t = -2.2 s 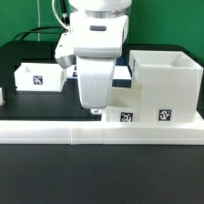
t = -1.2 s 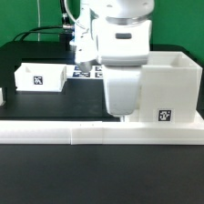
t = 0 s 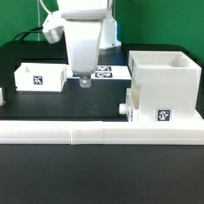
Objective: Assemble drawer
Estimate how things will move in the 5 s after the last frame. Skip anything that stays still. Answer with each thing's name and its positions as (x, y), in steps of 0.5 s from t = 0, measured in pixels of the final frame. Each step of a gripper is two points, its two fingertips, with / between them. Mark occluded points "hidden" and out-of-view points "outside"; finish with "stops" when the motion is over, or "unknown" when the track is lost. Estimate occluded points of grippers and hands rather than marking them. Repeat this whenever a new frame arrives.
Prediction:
gripper: (84, 83)/(85, 68) (84, 79)/(86, 65) (83, 80)/(86, 65) (51, 74)/(68, 63) (45, 73)/(70, 64) (42, 69)/(72, 66) (43, 66)/(72, 66) (46, 67)/(74, 67) (52, 73)/(79, 73) (48, 79)/(74, 79) (55, 79)/(70, 79)

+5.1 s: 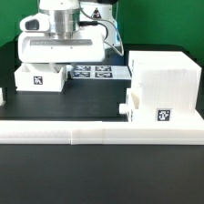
white upper drawer with knob: (41, 77) (42, 78) (49, 77) (61, 76) (68, 78) (77, 80) (86, 81) (92, 81) (95, 83) (99, 85) (102, 86)
gripper: (58, 79)/(68, 79) (62, 79)/(64, 79) (65, 78)/(67, 78) (83, 74)/(85, 74) (85, 75)/(87, 75) (86, 75)/(88, 74) (84, 75)/(85, 74) (82, 76)/(82, 75) (84, 78)/(84, 77) (87, 79)/(87, 78) (92, 81)/(92, 80)

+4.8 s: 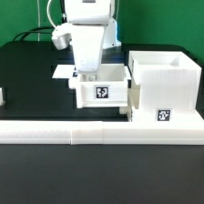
white upper drawer with knob: (101, 86) (103, 87) (104, 87) (106, 88) (107, 88) (109, 88) (108, 88) (108, 89) (108, 89) (110, 89) (114, 88)
gripper: (87, 80)/(88, 79) (95, 81)/(95, 80) (94, 82)/(94, 81) (94, 83)/(94, 82) (96, 84)/(96, 83) (97, 85)/(97, 84) (98, 85)/(98, 84) (97, 84)/(97, 84) (98, 84)/(98, 83) (99, 85)/(99, 84) (100, 85)/(100, 84)

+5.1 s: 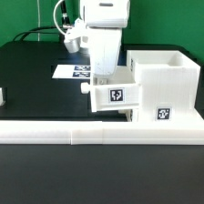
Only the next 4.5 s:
white upper drawer with knob: (115, 88) (117, 89) (119, 89) (118, 90) (118, 90) (118, 90) (118, 90) (130, 89) (148, 88) (156, 88)
gripper: (100, 85)/(100, 84) (104, 85)/(104, 85) (103, 86)/(103, 85) (101, 81)/(100, 70) (86, 66)/(86, 53) (81, 70)/(80, 57) (68, 85)/(69, 69) (83, 90)/(85, 73) (113, 91)/(114, 74) (102, 89)/(104, 72)

